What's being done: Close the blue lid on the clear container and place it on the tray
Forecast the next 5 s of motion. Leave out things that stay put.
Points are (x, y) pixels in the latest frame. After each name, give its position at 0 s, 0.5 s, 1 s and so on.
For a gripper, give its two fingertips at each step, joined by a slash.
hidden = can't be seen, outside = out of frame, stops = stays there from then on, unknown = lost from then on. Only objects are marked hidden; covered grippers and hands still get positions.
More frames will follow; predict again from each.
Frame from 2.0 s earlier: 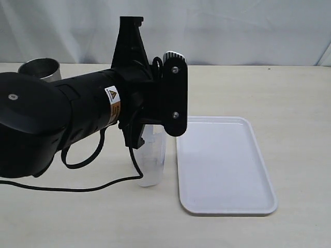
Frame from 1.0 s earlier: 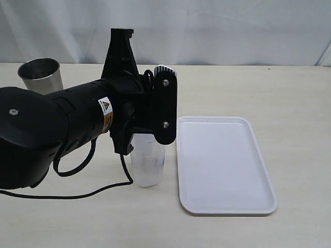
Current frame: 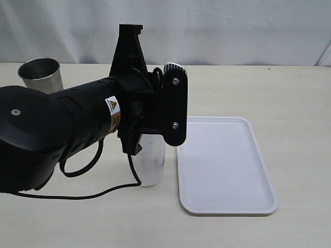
robot's left gripper: (163, 82)/(163, 84) (160, 89)/(160, 91) (162, 93)/(162, 95) (164, 98)/(164, 100) (171, 112)/(171, 114) (167, 122)/(168, 124) (167, 128)/(167, 130) (165, 131)/(165, 133) (165, 131)/(165, 133) (165, 130)/(165, 132) (164, 120)/(165, 122)

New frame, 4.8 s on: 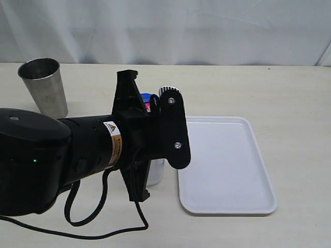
robot's left gripper: (166, 130)/(166, 131) (163, 118)/(164, 120) (168, 120)/(168, 122) (165, 125)/(165, 127) (165, 135)/(166, 136) (162, 142)/(162, 143) (161, 143)/(162, 145) (162, 143)/(162, 145) (161, 143)/(161, 145) (162, 143)/(162, 145) (160, 129)/(164, 160)

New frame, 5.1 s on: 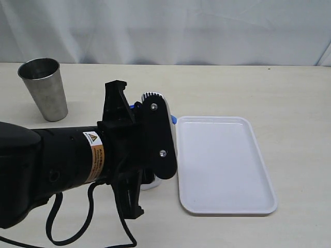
robot's left gripper: (159, 128)/(164, 161) (154, 118)/(164, 154) (134, 114)/(135, 117) (102, 90)/(102, 90) (98, 103)/(98, 103) (108, 109)/(108, 109) (107, 113)/(107, 113) (109, 119)/(109, 119) (109, 120)/(109, 120) stops
robot's right gripper: outside outside outside outside outside outside outside (265, 130)/(268, 130) (237, 112)/(239, 111) (221, 66)/(223, 65) (220, 109)/(221, 108)

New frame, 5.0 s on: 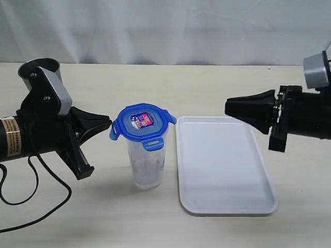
robot's left gripper: (111, 122)/(111, 122) (109, 127)/(109, 127) (115, 128)/(115, 128) (115, 132)/(115, 132) (117, 131)/(117, 131) (117, 132)/(117, 132) (117, 132)/(117, 132) (117, 133)/(117, 133) (117, 133)/(117, 133) (122, 139)/(122, 139) (122, 138)/(122, 138)
robot's right gripper: (220, 109)/(221, 108) (195, 136)/(195, 134) (195, 136)/(196, 135) (195, 129)/(196, 127) (199, 92)/(200, 91) (178, 106)/(179, 106) (175, 115)/(176, 114) (173, 108)/(174, 107) (170, 112)/(171, 111) stops

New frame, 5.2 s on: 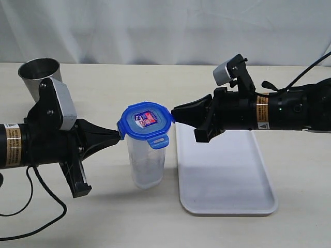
blue lid: (146, 122) (145, 122) (145, 122) (145, 122) (145, 122) (144, 120) (144, 118) (143, 117) stops
clear plastic container: (147, 154) (147, 154) (146, 154) (146, 154) (146, 154) (146, 152) (145, 150) (144, 149) stops
robot's left gripper: (120, 139)/(120, 139) (109, 142)/(109, 142) (104, 136)/(104, 136) (98, 137)/(98, 138) (117, 133)/(133, 172) (147, 128)/(161, 169) (148, 129)/(160, 159) stops
robot's right gripper: (170, 114)/(171, 113) (181, 104)/(182, 103) (169, 108)/(173, 97) (173, 114)/(178, 103) (175, 114)/(180, 103) (175, 113)/(181, 103) (182, 103)/(197, 94) (185, 74)/(202, 73) (263, 44)/(290, 42) (187, 71)/(202, 74) (154, 101)/(174, 101)

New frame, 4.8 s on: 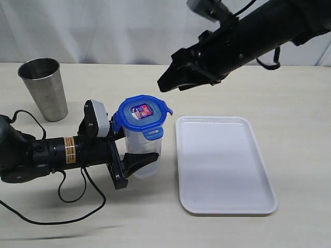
blue lid: (142, 115) (142, 116) (142, 116) (143, 117) (143, 117) (140, 118) (136, 120) (132, 120) (133, 121) (136, 119) (138, 117)
robot's right gripper: (157, 88)/(176, 88) (153, 107)/(171, 107) (145, 114)/(161, 117) (144, 110)/(165, 111) (151, 102)/(172, 100) (149, 114)/(162, 113) (147, 118)/(159, 119) (140, 120)/(149, 123) (140, 125)/(153, 130) (142, 115)/(161, 117) (149, 99)/(170, 97)

